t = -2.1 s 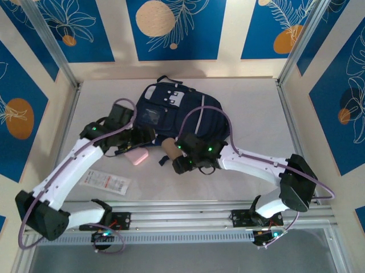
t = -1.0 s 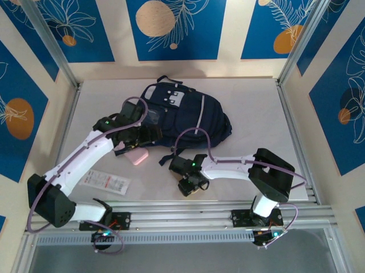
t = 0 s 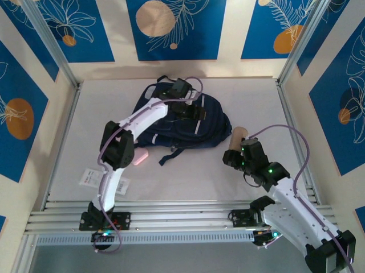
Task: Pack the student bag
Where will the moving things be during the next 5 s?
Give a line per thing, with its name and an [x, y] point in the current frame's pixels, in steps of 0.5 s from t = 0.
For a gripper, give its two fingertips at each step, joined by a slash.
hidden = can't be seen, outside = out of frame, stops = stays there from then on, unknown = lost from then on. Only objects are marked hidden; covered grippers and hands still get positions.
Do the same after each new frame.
navy blue backpack: [181, 117] [181, 118] [181, 117] [178, 118] [176, 119] [172, 116] [171, 117] stops
brown oblong case: [237, 142] [238, 142] [241, 139] [216, 133] [191, 127] hidden hidden hidden hidden hidden hidden
robot's left gripper: [192, 117]/[203, 118] [201, 123]/[209, 124] [203, 119]/[203, 119] [183, 95]/[183, 95] [181, 96]/[181, 96] [175, 90]/[175, 90] [173, 91]/[173, 91] [178, 100]/[178, 100] [185, 111]/[193, 109] [138, 116]/[155, 109] [100, 188]/[115, 170]
robot's right gripper: [227, 155]/[238, 158] [227, 155]/[238, 159] [230, 153]/[241, 157] [222, 142]/[233, 146] [185, 133]/[193, 134] [162, 122]/[173, 124] [169, 123]/[181, 125] [207, 130]/[220, 134] [210, 141]/[226, 143] [185, 152]/[200, 146] [180, 158]/[194, 151]

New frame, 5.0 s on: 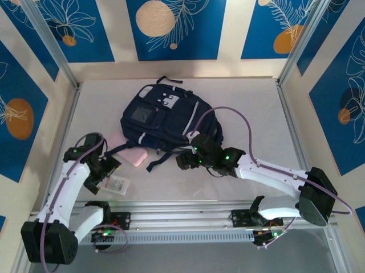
flat white packet with barcode: [105, 181] [105, 181] [105, 181] [104, 183] [104, 183] [105, 183] [106, 182] [125, 155] [138, 141] [149, 131] [153, 132]
robot's left gripper: [100, 187]/[115, 169] [102, 194]/[115, 176] [105, 192]/[116, 174] [106, 190]/[112, 179] [107, 189]/[112, 178] [109, 187]/[114, 176] [109, 188]/[116, 172] [107, 164]/[119, 147] [124, 142]/[133, 130] [137, 131]/[144, 121] [149, 122]/[149, 121]
robot's right gripper: [180, 158]/[194, 151] [185, 158]/[200, 152] [185, 158]/[199, 153] [185, 157]/[199, 153] [158, 172]/[166, 166] [130, 183]/[137, 178] [126, 185]/[126, 185] [143, 168]/[143, 168] [163, 148]/[163, 148] [168, 147]/[168, 147] [173, 147]/[173, 147]

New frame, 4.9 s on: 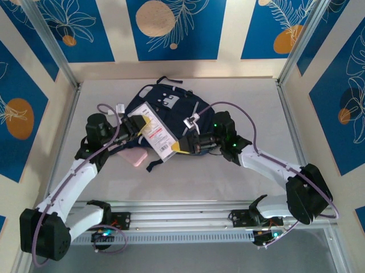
flat white packet with barcode: [152, 132] [153, 133] [152, 129] [154, 130] [174, 125] [198, 124] [222, 123] [231, 123] [218, 123] [205, 124] [197, 124]
robot's left gripper: [147, 123]/[149, 120] [147, 122]/[148, 121] [144, 120]/[144, 119] [148, 122]/[148, 121] [147, 131]/[154, 122] [178, 109]/[191, 108] [193, 122]/[202, 122] [198, 122]/[198, 122] [188, 103]/[188, 103] [182, 97]/[182, 97] [183, 97]/[183, 97]
robot's right gripper: [173, 148]/[173, 148] [174, 141]/[178, 146] [174, 136]/[178, 145] [166, 130]/[167, 135] [184, 127]/[185, 128] [236, 123]/[237, 124] [241, 126]/[243, 128] [242, 127]/[243, 128] [243, 129]/[245, 130] [219, 132]/[220, 133] [200, 120]/[201, 122]

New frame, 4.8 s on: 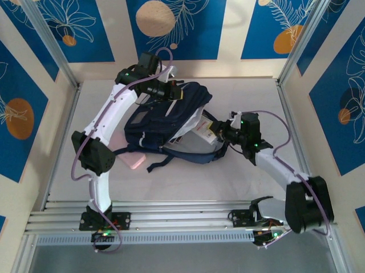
pink pencil case: [126, 151] [126, 151] [125, 153] [124, 155] [124, 155] [124, 155] [124, 155] [124, 155] [123, 155] [116, 143] [113, 135]
robot's left gripper: [183, 97]/[183, 97] [184, 97]/[184, 97] [179, 95]/[179, 95] [184, 101]/[184, 101] [178, 108]/[189, 106] [103, 135]/[121, 122] [103, 152]/[118, 137] [108, 156]/[121, 142] [107, 155]/[119, 142] [80, 139]/[91, 122] [98, 139]/[105, 120]
robot's right gripper: [207, 126]/[208, 128] [183, 110]/[185, 115] [182, 106]/[189, 118] [209, 113]/[218, 124] [227, 123]/[239, 132] [214, 129]/[229, 135] [215, 133]/[230, 139] [215, 134]/[229, 140] [214, 134]/[228, 140] [212, 134]/[226, 140] [181, 137]/[192, 137]

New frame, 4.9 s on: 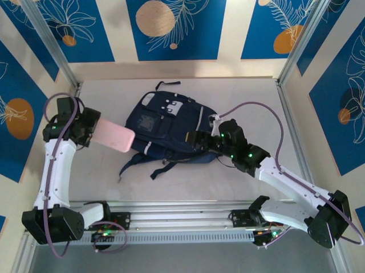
pink pencil case: [110, 134] [123, 136] [136, 138] [149, 139] [153, 140] [156, 140] [196, 122] [234, 121] [236, 122] [238, 122] [229, 127]
robot's left gripper: [89, 136]/[96, 117] [121, 138]/[129, 120] [126, 137]/[134, 120] [130, 137]/[140, 120] [135, 137]/[144, 120] [140, 136]/[150, 119] [150, 113]/[168, 103] [196, 123]/[210, 127] [200, 129]/[208, 131] [200, 127]/[200, 127] [182, 102]/[182, 102]
robot's right gripper: [188, 135]/[200, 136] [164, 150]/[173, 148] [157, 154]/[164, 151] [162, 147]/[172, 144] [160, 139]/[167, 140] [163, 140]/[166, 141] [202, 126]/[206, 128] [235, 126]/[239, 129] [239, 125]/[242, 129] [239, 127]/[243, 131] [231, 130]/[234, 133]

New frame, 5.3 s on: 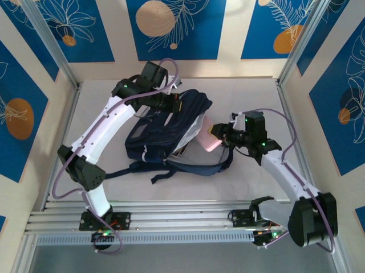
navy blue backpack: [178, 134] [178, 134] [168, 125] [168, 127] [169, 130] [170, 133] [170, 134] [175, 137] [177, 137] [176, 133] [174, 129]
pink pencil case: [204, 130] [186, 135] hidden hidden hidden hidden hidden hidden hidden hidden hidden
robot's left gripper: [178, 106]/[178, 106] [177, 106]/[177, 106] [170, 101]/[170, 101] [169, 102]/[169, 102] [182, 114]/[182, 114] [192, 120]/[192, 120] [194, 121]/[194, 121] [192, 119]/[192, 119] [187, 116]/[187, 116] [182, 112]/[182, 112] [177, 104]/[177, 104]
robot's right gripper: [209, 131]/[211, 134] [188, 133]/[190, 137] [155, 124]/[165, 130] [187, 123]/[199, 128] [211, 124]/[218, 127] [204, 133]/[211, 139] [203, 136]/[205, 138] [210, 137]/[210, 137] [212, 139]/[212, 139] [214, 142]/[214, 142] [215, 144]/[221, 145]

